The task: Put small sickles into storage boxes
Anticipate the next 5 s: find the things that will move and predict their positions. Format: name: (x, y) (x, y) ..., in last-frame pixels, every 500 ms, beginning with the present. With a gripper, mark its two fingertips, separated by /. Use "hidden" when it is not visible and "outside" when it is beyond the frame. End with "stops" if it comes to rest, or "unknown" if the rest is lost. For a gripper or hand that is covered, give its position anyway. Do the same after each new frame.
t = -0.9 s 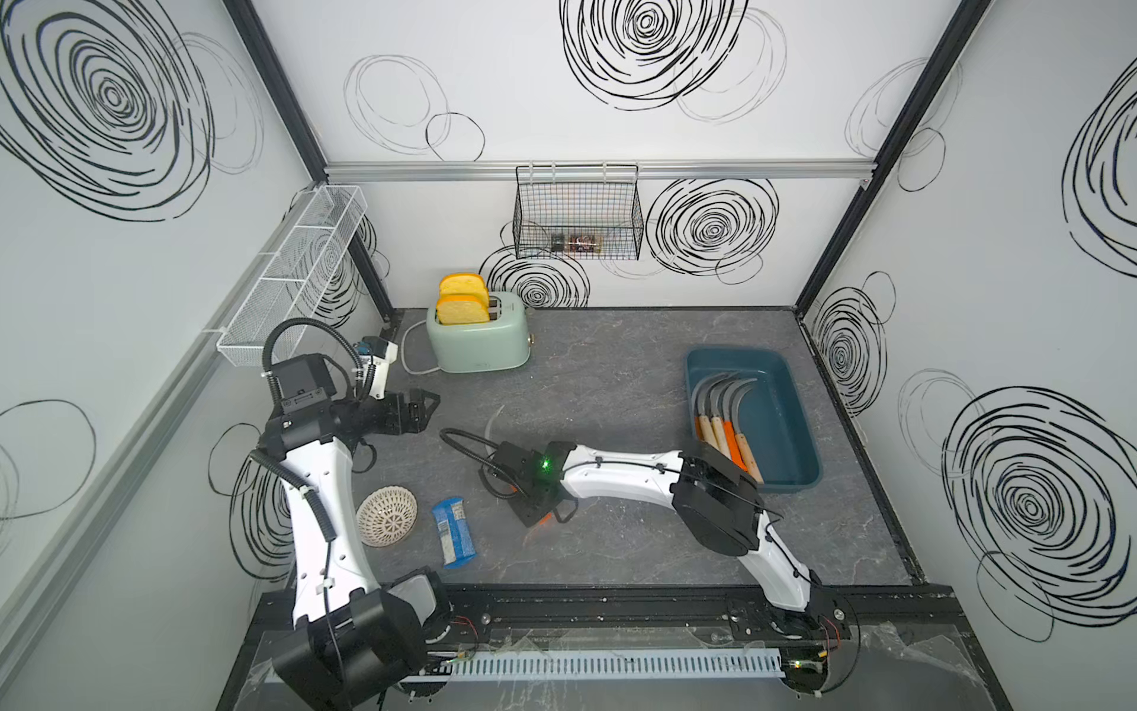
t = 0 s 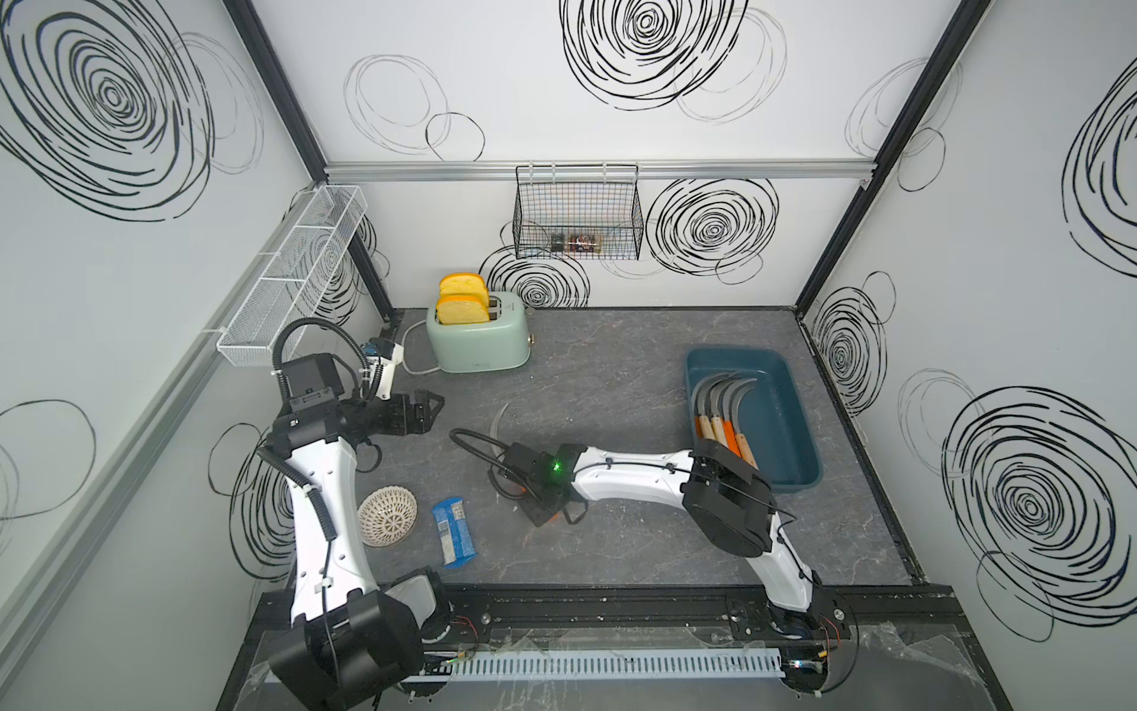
small sickle with orange handle: (519, 466) (524, 462) (528, 459) (531, 453) (546, 444) (561, 435) (578, 425) (603, 407) (656, 391) (702, 397) (716, 414)
left gripper: (444, 398)/(432, 425) (448, 398)/(435, 425) (451, 398)/(439, 425) (455, 398)/(442, 423) (476, 401)/(463, 426) (497, 403)/(483, 428) (504, 403)/(489, 428) (520, 406)/(502, 430) (554, 402)/(534, 426) (582, 398)/(560, 419) (591, 395)/(568, 417)
right gripper: (531, 503)/(544, 494) (537, 498)/(549, 489) (538, 492)/(551, 483) (538, 487)/(551, 478) (553, 477)/(566, 468) (568, 467)/(581, 459) (584, 458)/(596, 449) (608, 440)/(621, 432) (659, 425)/(673, 419) (701, 429)/(715, 425) (714, 440)/(729, 436)

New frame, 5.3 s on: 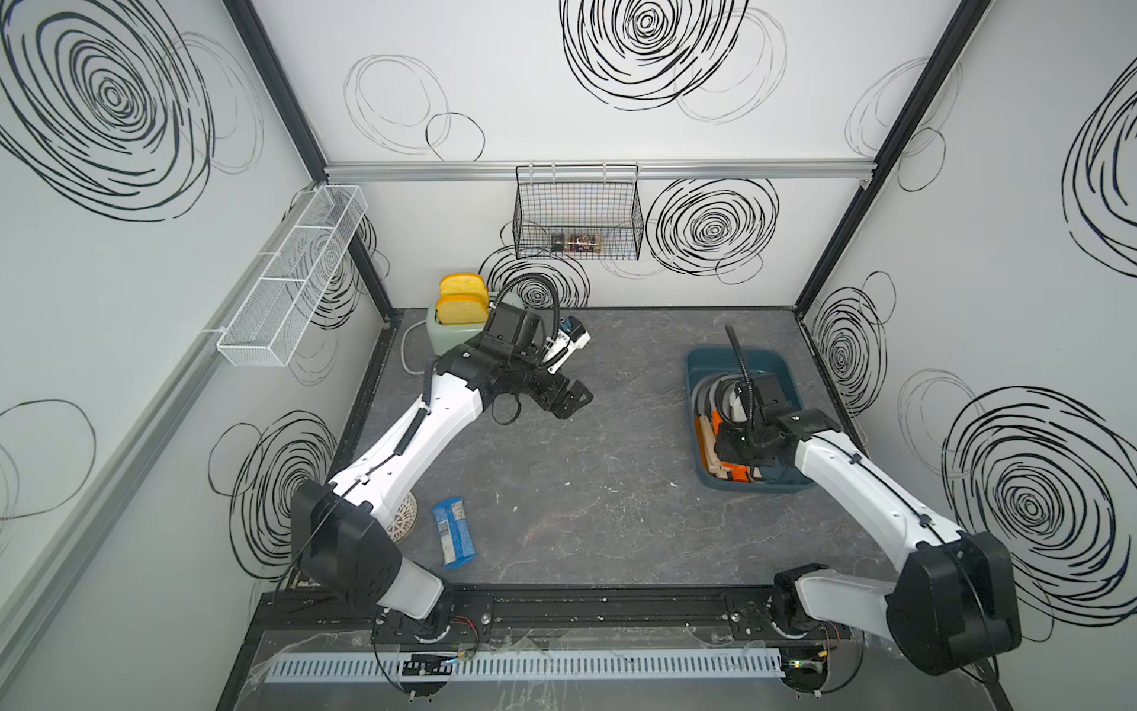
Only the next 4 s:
left gripper: (592, 395)/(568, 416) (589, 396)/(564, 419) (585, 393)/(560, 416) (569, 377)/(547, 403) (526, 359)/(512, 391) (488, 380)/(485, 416) (492, 410)/(491, 446) stops
right gripper: (716, 446)/(730, 443) (716, 446)/(730, 443) (713, 446)/(730, 443) (712, 434)/(730, 425) (716, 402)/(725, 381) (723, 388)/(732, 363) (747, 417)/(756, 391) (741, 435)/(751, 410) (728, 434)/(737, 409)

